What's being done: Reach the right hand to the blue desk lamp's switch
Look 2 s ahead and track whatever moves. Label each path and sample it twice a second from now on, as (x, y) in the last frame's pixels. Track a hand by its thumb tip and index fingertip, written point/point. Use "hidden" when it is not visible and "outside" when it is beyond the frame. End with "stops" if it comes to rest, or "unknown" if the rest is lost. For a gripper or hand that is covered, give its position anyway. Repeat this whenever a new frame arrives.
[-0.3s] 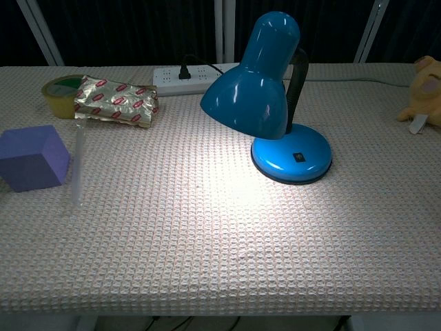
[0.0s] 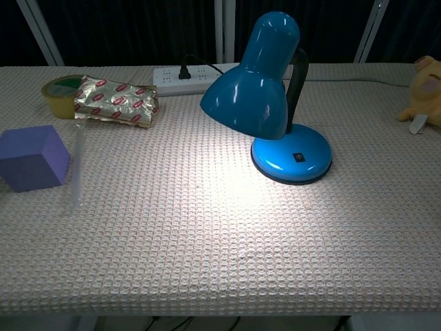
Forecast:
five-fingered robot hand: outside outside outside (348, 197)/(308, 154) (339, 197)/(298, 155)

